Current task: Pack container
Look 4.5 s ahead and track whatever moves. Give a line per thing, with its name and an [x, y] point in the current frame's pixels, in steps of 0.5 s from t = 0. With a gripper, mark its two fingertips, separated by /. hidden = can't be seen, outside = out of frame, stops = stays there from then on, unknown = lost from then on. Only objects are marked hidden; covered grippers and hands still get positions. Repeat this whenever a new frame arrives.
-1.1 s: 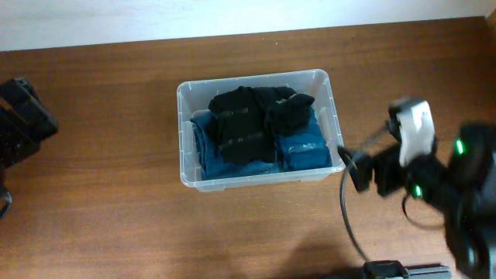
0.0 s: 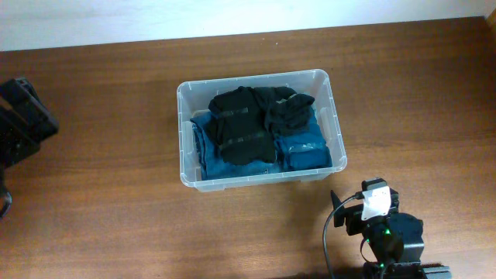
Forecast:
left gripper: [21, 78]/[0, 101] [21, 78]/[0, 101] [20, 80]/[0, 103] [62, 138]/[2, 157] [122, 184]/[74, 197] [147, 191]/[107, 201] [163, 191]/[126, 198] stops

